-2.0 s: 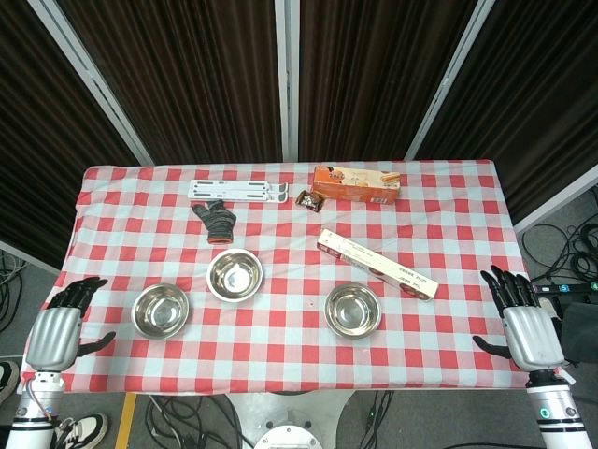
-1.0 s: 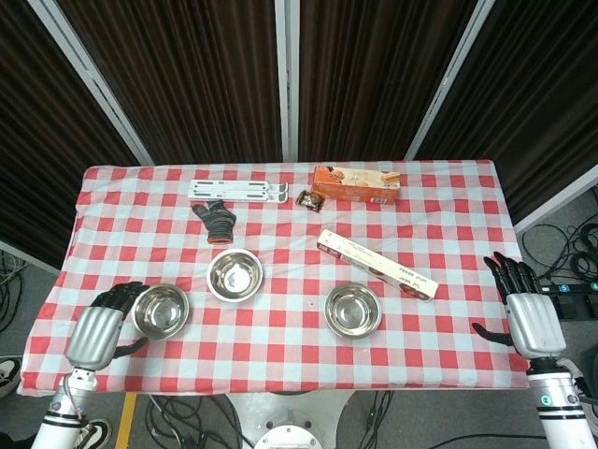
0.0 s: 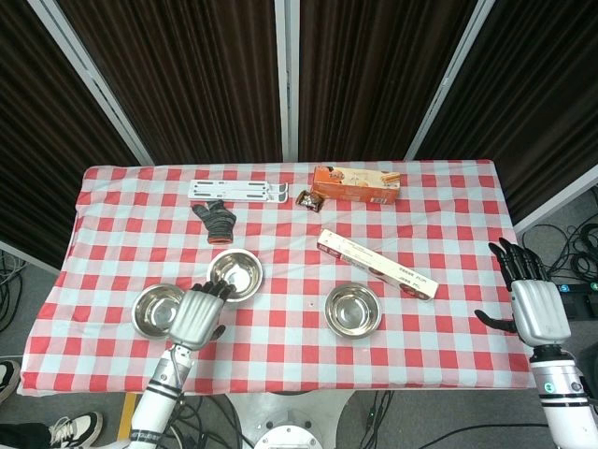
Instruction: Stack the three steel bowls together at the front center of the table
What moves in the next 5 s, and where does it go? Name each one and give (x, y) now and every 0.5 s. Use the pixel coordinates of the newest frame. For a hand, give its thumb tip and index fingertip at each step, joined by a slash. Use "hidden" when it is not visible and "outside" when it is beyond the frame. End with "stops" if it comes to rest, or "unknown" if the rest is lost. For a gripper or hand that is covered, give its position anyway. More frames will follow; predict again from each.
steel bowl: (235, 275) (235, 275) (235, 275) (235, 275) (237, 275) (242, 277) (254, 289) (264, 298) (274, 301) stops
left robot hand: (224, 327)/(234, 288) (229, 313)/(236, 281) (234, 304)/(240, 280) (237, 301)/(247, 281) (241, 300)/(251, 279) (244, 303)/(255, 281) (257, 314)/(268, 292) (268, 323)/(278, 300) (269, 327)/(278, 306) (234, 326)/(243, 302) (163, 332)/(164, 299)
right robot hand: (476, 311)/(490, 244) (483, 311)/(500, 243) (491, 310)/(510, 242) (494, 311)/(514, 244) (495, 310)/(515, 242) (497, 310)/(517, 242) (494, 309)/(514, 243) (492, 311)/(513, 244) (494, 310)/(514, 243) (494, 310)/(514, 243) (489, 313)/(506, 246)

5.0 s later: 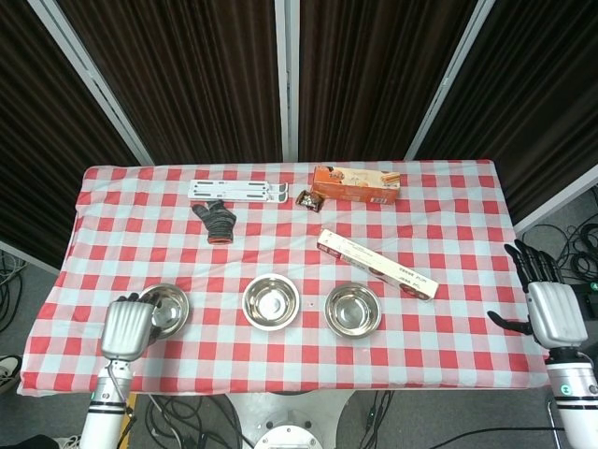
steel bowl: (161, 311) (161, 311) (161, 311) (162, 307) (163, 303) (171, 302) (214, 293) (266, 300) stops
left robot hand: (158, 332)/(159, 298) (161, 347)/(163, 312) (159, 342)/(165, 308) (162, 335)/(172, 304) (165, 331)/(174, 303) (177, 329)/(184, 304) (218, 321)/(227, 300) (268, 327)/(278, 306) (255, 323)/(266, 299) (198, 308)/(207, 277) (130, 297)/(130, 262)
right robot hand: (489, 313)/(505, 246) (485, 314)/(500, 248) (484, 316)/(498, 250) (485, 316)/(499, 250) (487, 317)/(502, 251) (489, 315)/(504, 250) (488, 313)/(506, 246) (486, 311)/(507, 243) (488, 315)/(506, 248) (465, 327)/(472, 265) (399, 339)/(387, 294)

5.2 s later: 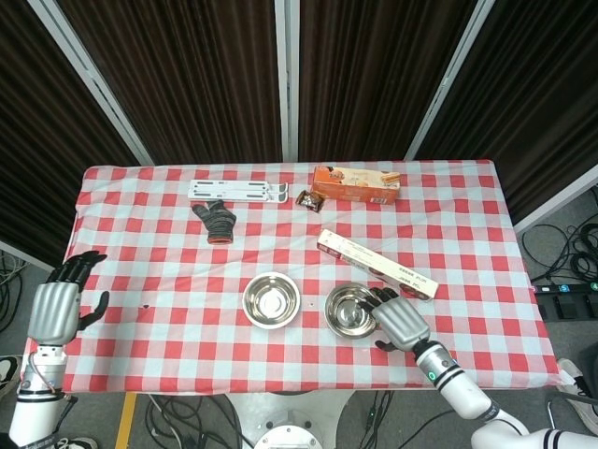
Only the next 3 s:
steel bowl: (352, 311) (354, 309) (355, 307) (355, 302) (356, 300) (328, 280) (268, 297)
left robot hand: (107, 293)/(105, 256) (87, 287)/(81, 251) (88, 288)/(83, 253) (88, 288)/(82, 254) (86, 290)/(80, 254) (79, 287)/(73, 253) (71, 288)/(49, 261)
right robot hand: (377, 343)/(359, 303) (362, 344)/(343, 311) (358, 337)/(344, 312) (356, 330)/(345, 307) (355, 326)/(345, 305) (329, 311)/(318, 290) (281, 320)/(268, 302)

